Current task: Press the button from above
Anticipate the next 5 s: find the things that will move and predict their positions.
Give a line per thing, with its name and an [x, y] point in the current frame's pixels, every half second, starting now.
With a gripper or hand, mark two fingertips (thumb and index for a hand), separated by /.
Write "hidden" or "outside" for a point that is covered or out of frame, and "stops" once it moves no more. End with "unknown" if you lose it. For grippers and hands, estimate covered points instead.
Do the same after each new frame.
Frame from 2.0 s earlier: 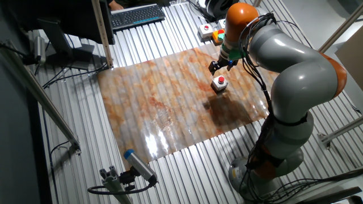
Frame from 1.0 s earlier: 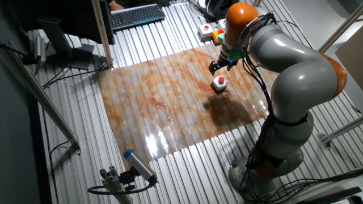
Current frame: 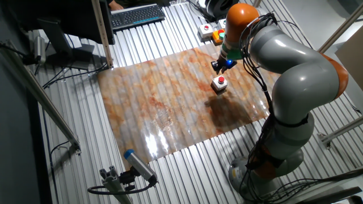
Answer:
gripper: [216, 73]/[221, 72] [219, 73]/[219, 73] [219, 73]/[219, 73] [219, 73]/[219, 73] [219, 73]/[219, 73] [219, 72]/[219, 72] [220, 71]/[220, 71] [221, 70]/[221, 70] stops

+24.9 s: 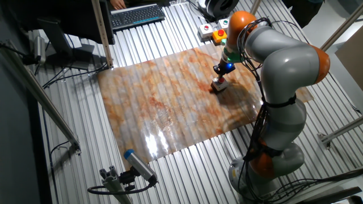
human hand on the left: [126, 7]/[124, 9] [126, 7]/[124, 9] [126, 7]/[124, 9] [126, 7]/[124, 9] [126, 7]/[124, 9] [126, 7]/[124, 9] [126, 7]/[124, 9] [126, 7]/[124, 9] [135, 4]/[133, 6] [134, 5]/[132, 7] [129, 6]/[127, 9]

